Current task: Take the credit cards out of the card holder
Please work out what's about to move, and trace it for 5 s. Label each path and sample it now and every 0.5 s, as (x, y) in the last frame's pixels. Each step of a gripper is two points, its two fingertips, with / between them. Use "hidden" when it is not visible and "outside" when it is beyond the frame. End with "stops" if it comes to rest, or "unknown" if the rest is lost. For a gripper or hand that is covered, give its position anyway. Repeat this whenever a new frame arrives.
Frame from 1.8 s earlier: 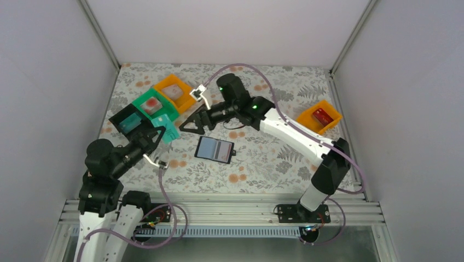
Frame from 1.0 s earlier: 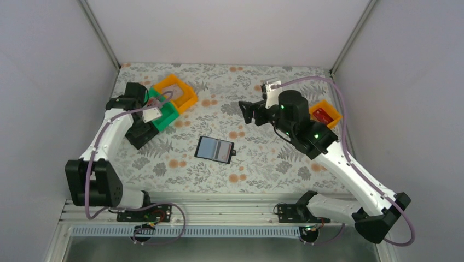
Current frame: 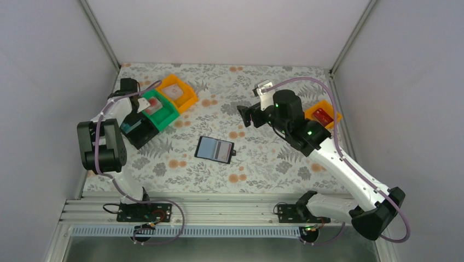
white patterned card: (223, 151) (223, 151) (223, 151) (223, 151) (223, 151) (222, 151) hidden hidden (207, 150) stops
robot's left gripper: (126, 118)/(126, 118) (123, 115)/(128, 121) (123, 111)/(132, 122) (142, 92)/(154, 104) (186, 136)/(194, 148) (190, 147)/(196, 156) (197, 147)/(202, 156) (198, 147)/(202, 156) (187, 145)/(193, 153) (192, 146)/(198, 154) (197, 146)/(201, 154)
robot's right gripper: (238, 106)/(261, 95) (237, 109)/(259, 97) (235, 111)/(256, 98) (227, 115)/(246, 105) (221, 148)/(233, 146) (219, 148)/(230, 148) (212, 148)/(220, 148) (207, 147)/(216, 148) (203, 143)/(215, 143) (216, 145)/(224, 145) (210, 149)/(217, 151)

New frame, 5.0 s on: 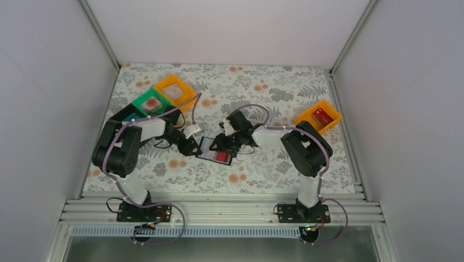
black card holder with blue sleeves: (215, 151) (215, 151) (216, 148) (215, 146) (208, 136) (207, 137) (208, 136) (209, 136) (207, 140) (205, 144) (205, 144)
white patterned card: (207, 149) (207, 148) (207, 148) (207, 148) (205, 136) (204, 137) (205, 137) (208, 136) (224, 129) (231, 109) (227, 100)
red card with dark stripe: (223, 153) (223, 153) (224, 149) (223, 146) (217, 135) (216, 135) (216, 134) (218, 132) (214, 138) (213, 142) (213, 143)
robot's left gripper: (197, 146)/(201, 154) (198, 146)/(202, 153) (199, 147)/(202, 152) (196, 146)/(201, 155) (201, 142)/(203, 152) (203, 148)/(203, 148) (203, 147)/(203, 147) (204, 146)/(204, 147) (202, 145)/(202, 148) (186, 125)/(192, 136) (198, 78)/(204, 103)
robot's right gripper: (210, 149)/(216, 151) (208, 149)/(212, 150) (204, 145)/(207, 146) (208, 145)/(208, 145) (206, 138)/(207, 138) (204, 140)/(206, 140) (209, 144)/(210, 144) (212, 143)/(212, 143) (227, 136)/(227, 135) (234, 118)/(234, 117) (230, 108)/(230, 108)

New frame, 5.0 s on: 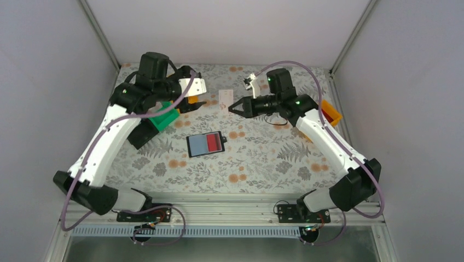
white patterned card: (226, 99) (224, 111) (220, 119) (215, 124) (215, 124) (211, 115) hidden (175, 93) stops
robot's left gripper: (200, 76)/(205, 103) (214, 105)/(203, 126) (213, 126)/(205, 129) (210, 126)/(209, 126) (215, 125)/(212, 126) (211, 120)/(211, 120) (180, 66)/(181, 67) (172, 78)/(173, 79) (174, 79)/(174, 79) (172, 83)/(172, 84) (172, 86)/(172, 87)
robot's right gripper: (230, 109)/(230, 109) (231, 120)/(231, 120) (224, 129)/(224, 129) (221, 133)/(221, 133) (220, 134)/(220, 134) (218, 130)/(227, 122) (245, 112)/(266, 109) (249, 114)/(270, 112) stops

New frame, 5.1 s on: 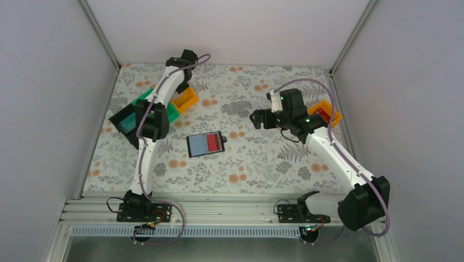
red card with dark stripe: (213, 143) (213, 143) (213, 143) (213, 143) (213, 143) (214, 143) (214, 144) (210, 146) (205, 148) (207, 148) (210, 149)
robot's left gripper: (171, 86)/(172, 86) (169, 89)/(170, 89) (172, 83)/(177, 90) (181, 71)/(195, 87) (167, 99)/(184, 117) (173, 140)/(183, 155) (177, 144)/(187, 157) (182, 139)/(191, 152) (185, 138)/(193, 151) (195, 146)/(200, 159) (197, 147)/(201, 155)
robot's right gripper: (251, 117)/(271, 114) (249, 118)/(269, 116) (249, 119)/(268, 116) (247, 117)/(266, 114) (237, 125)/(251, 124) (218, 142)/(227, 142) (212, 137)/(223, 136) (204, 139)/(213, 140) (200, 142)/(206, 144) stops

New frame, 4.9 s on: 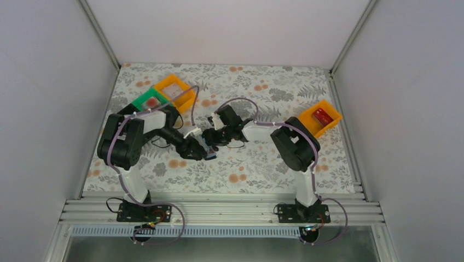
black card holder with blue sleeves: (206, 148) (202, 148) (195, 150) (193, 149) (196, 138) (203, 121) (202, 122) (204, 121) stops
red card with dark stripe: (210, 149) (207, 149) (202, 151) (202, 150) (205, 139) (211, 122) (211, 123) (213, 122) stops
robot's left gripper: (198, 150)/(202, 158) (197, 144)/(201, 150) (194, 143)/(198, 148) (192, 146)/(192, 147) (193, 135)/(194, 136) (198, 119)/(198, 120) (197, 122)/(197, 123) (197, 122)/(197, 123) (199, 115)/(199, 117) stops
robot's right gripper: (198, 143)/(208, 144) (197, 144)/(208, 144) (192, 147)/(205, 147) (193, 146)/(206, 146) (212, 139)/(225, 133) (221, 137)/(228, 121) (222, 132)/(229, 113) (223, 128)/(225, 109) (223, 133)/(223, 120) (222, 121)/(223, 120) (221, 120)/(221, 119)

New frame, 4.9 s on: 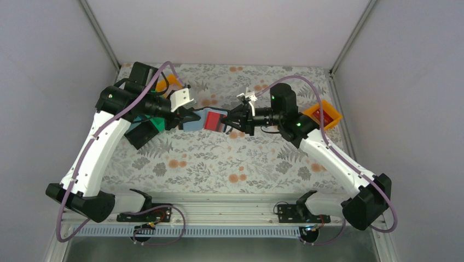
black card holder with blue sleeves: (205, 120) (209, 115) (209, 116) (209, 118) (208, 121) (208, 123) (207, 123) (207, 124) (208, 122) (216, 120) (216, 135)
red card with dark stripe: (214, 122) (217, 119) (215, 118) (212, 121) (210, 125) (207, 128) (206, 128) (204, 130) (202, 128) (196, 123) (191, 114)
robot's left gripper: (199, 116)/(200, 118) (181, 94)/(187, 105) (198, 104)/(200, 114) (204, 115)/(205, 123) (208, 125)/(208, 127) (204, 127)/(204, 128) (201, 126)/(200, 131) (200, 129)/(200, 129) (199, 128)/(199, 129) (192, 122)/(192, 122) (185, 114)/(185, 115)
robot's right gripper: (221, 121)/(222, 118) (223, 117)/(224, 116) (225, 114)/(226, 114) (216, 119)/(217, 118) (215, 124)/(216, 123) (217, 131)/(219, 126) (218, 128)/(218, 127) (219, 129)/(220, 128) (221, 129)/(221, 128) (230, 124)/(231, 124) (229, 133)/(229, 133)

